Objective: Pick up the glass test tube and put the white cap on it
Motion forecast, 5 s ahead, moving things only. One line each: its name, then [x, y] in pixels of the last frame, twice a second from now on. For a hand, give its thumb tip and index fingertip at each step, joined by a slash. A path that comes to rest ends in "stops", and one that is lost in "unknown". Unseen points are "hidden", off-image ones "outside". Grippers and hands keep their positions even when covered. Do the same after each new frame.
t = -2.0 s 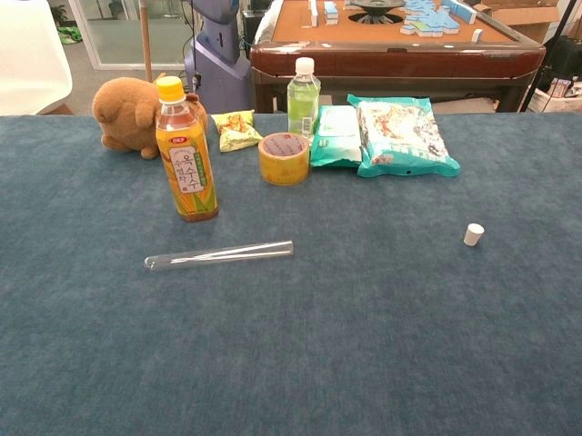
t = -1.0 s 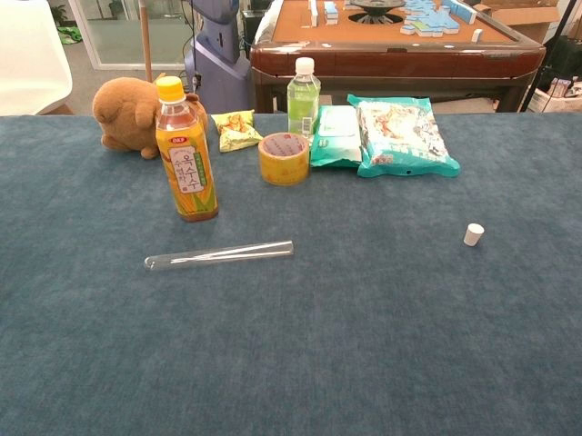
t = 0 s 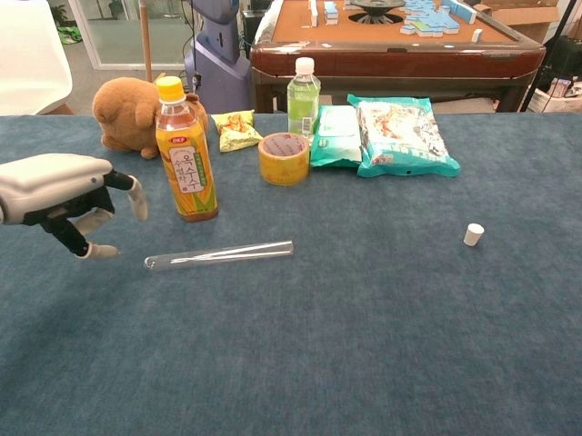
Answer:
glass test tube: [219, 255] [219, 255] [219, 255] [219, 257] [200, 263] [168, 259] [156, 257] [156, 257] [153, 260] [154, 260] [148, 243]
left robot hand: [118, 252]/[143, 218] [160, 262]/[179, 235] [174, 272]/[188, 248] [179, 271]/[183, 256] [157, 266]/[166, 252] [129, 260]/[142, 245] [130, 260]/[144, 246] [144, 262]/[157, 249] [149, 266]/[160, 254] [151, 267]/[161, 254] [145, 250]/[154, 234]

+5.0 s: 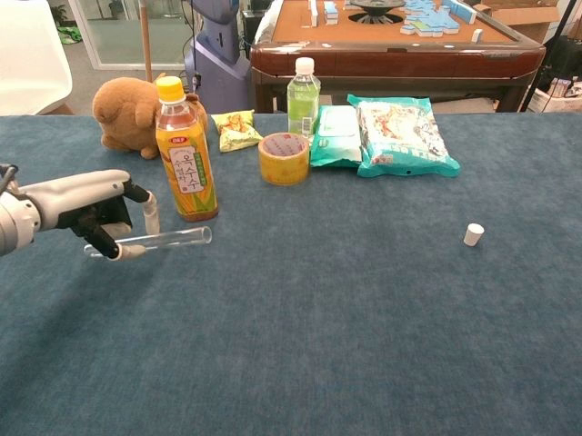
glass test tube: [148, 243] [113, 221] [89, 216] [81, 223] [82, 223] [82, 223] [79, 221] [77, 215] [85, 187] [121, 160] [152, 157]
white cap: [474, 234] [474, 234] [474, 234] [474, 234] [474, 234] [474, 234] [472, 234] [463, 227] [416, 174] [312, 80] [268, 66]
left robot hand: [145, 250]/[154, 234] [108, 229]/[118, 212] [83, 224]/[93, 206] [74, 231]/[85, 213] [75, 232]/[85, 213] [75, 232]/[85, 213] [73, 230]/[84, 212] [71, 223]/[82, 205] [79, 196]/[92, 180] [114, 172]/[126, 157] [145, 169]/[156, 154]
right robot hand: outside outside [524, 203]/[520, 185] [497, 222]/[497, 205] [479, 233]/[479, 218] [472, 236]/[473, 222] [470, 238]/[472, 224] [459, 231]/[463, 217] [413, 177]/[417, 161] [312, 82]/[315, 64] [266, 67]/[272, 50]

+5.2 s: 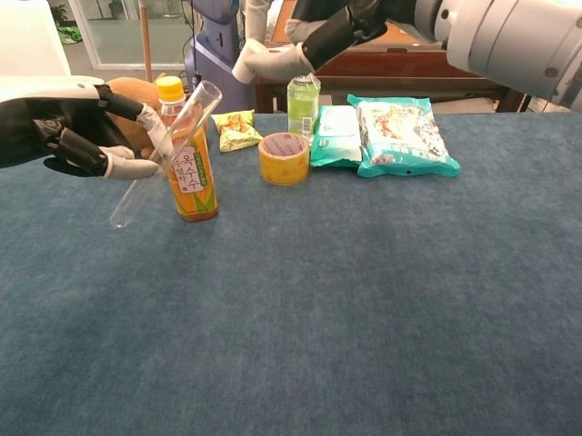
glass test tube: [165, 155] [170, 157] [170, 163] [169, 167] [169, 166] [163, 166] [156, 163] [149, 160] [141, 171] [142, 200] [166, 236]
white cap: [250, 61] [236, 78] [230, 84] [224, 90] [219, 92] [218, 102] [218, 115] [219, 128] [210, 143] [212, 192] [228, 248]
left robot hand: [157, 168]/[168, 154] [163, 168]/[173, 155] [164, 173]/[174, 160] [164, 177]/[174, 162] [165, 173]/[174, 160] [161, 169]/[170, 155] [156, 166]/[164, 152] [150, 163]/[158, 150] [140, 176]/[148, 163] [142, 205]/[150, 191] [161, 240]/[168, 227]
right robot hand: [247, 62]/[255, 44] [232, 79]/[240, 61] [227, 84]/[235, 67] [220, 90]/[228, 72] [212, 97]/[222, 76] [210, 108]/[221, 87] [213, 116]/[212, 81] [216, 123]/[200, 70] [289, 70]/[271, 21] [407, 31]/[393, 0] [494, 17]/[487, 0]

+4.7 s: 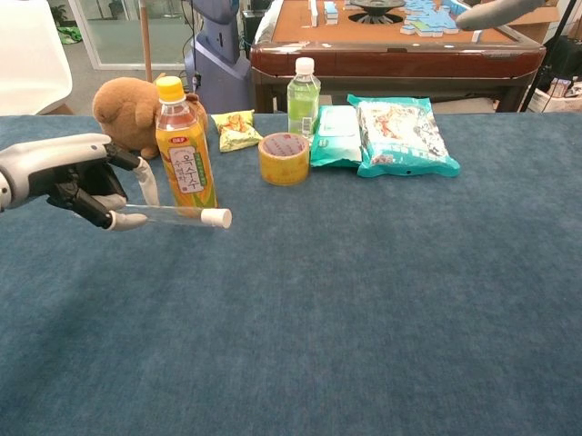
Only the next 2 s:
glass test tube: [146, 214] [173, 243] [177, 244] stops
white cap: [216, 218] [233, 259] [237, 261] stops
left robot hand: [146, 219]/[155, 205] [166, 248]/[173, 232] [163, 252]/[180, 220] [82, 208]/[107, 173] outside
right robot hand: [457, 22]/[446, 0] [511, 16]/[505, 0] [532, 19]/[527, 0] outside outside

